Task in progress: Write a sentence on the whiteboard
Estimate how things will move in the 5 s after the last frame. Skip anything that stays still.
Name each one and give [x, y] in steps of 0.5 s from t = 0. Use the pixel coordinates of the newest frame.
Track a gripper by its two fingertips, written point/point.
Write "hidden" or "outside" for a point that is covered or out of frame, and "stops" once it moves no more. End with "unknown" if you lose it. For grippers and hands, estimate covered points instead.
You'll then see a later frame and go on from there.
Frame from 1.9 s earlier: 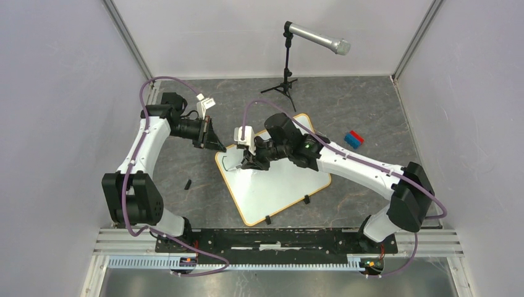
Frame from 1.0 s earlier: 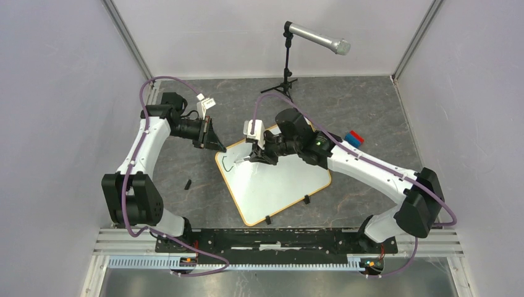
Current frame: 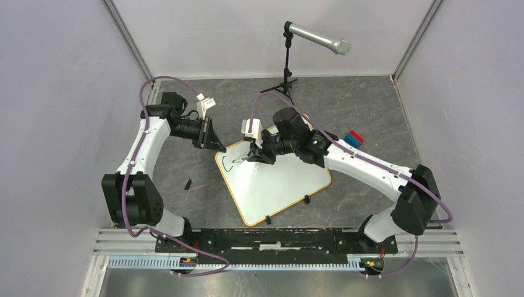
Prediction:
white marker pen: [246, 158] [248, 162] [250, 159] [250, 155] [248, 157] [252, 153] [254, 153] [253, 153] [255, 156] [257, 159] [258, 159]
robot's right gripper: [248, 158]/[248, 156] [249, 162]/[249, 161] [253, 160]/[253, 159] [251, 153]/[252, 151] [249, 156]/[250, 154] [255, 148]/[255, 147] [255, 153]/[255, 151] [254, 153]/[254, 152] [256, 153]/[256, 152] [259, 159]/[259, 157] [260, 152]/[260, 150]

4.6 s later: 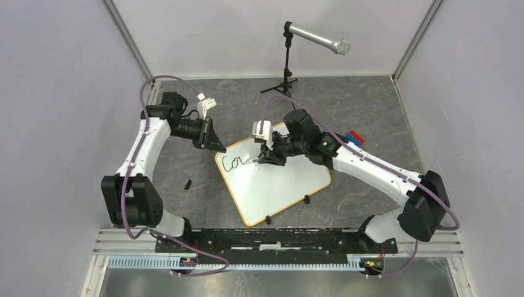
white marker pen: [258, 160] [259, 159] [259, 158] [261, 158] [263, 155] [261, 153] [262, 152] [263, 151] stops
robot's right gripper: [259, 159]/[259, 157] [260, 152]/[260, 150] [260, 152]/[260, 150] [262, 157]/[262, 155] [265, 154]/[265, 153] [262, 150]/[263, 148] [262, 150]/[263, 148] [266, 155]/[266, 154] [265, 151]/[265, 150] [267, 148]/[268, 146] [270, 146]/[270, 144]

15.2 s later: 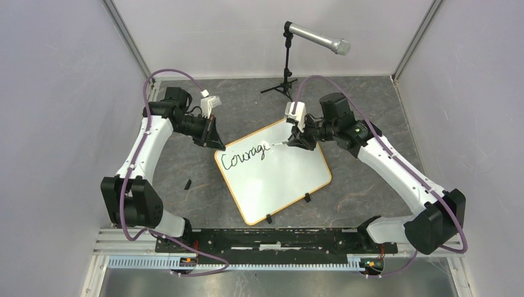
white marker pen: [287, 142] [289, 141] [290, 141] [294, 140] [293, 141] [292, 141] [292, 142] [293, 141] [298, 138] stops
robot's right gripper: [288, 142]/[289, 140] [291, 140]/[291, 139] [291, 141]/[292, 139] [295, 138]/[296, 137] [294, 140]/[294, 138] [294, 140]/[294, 139] [294, 141]/[294, 140] [294, 141]/[294, 140] [300, 136]/[301, 134] stops

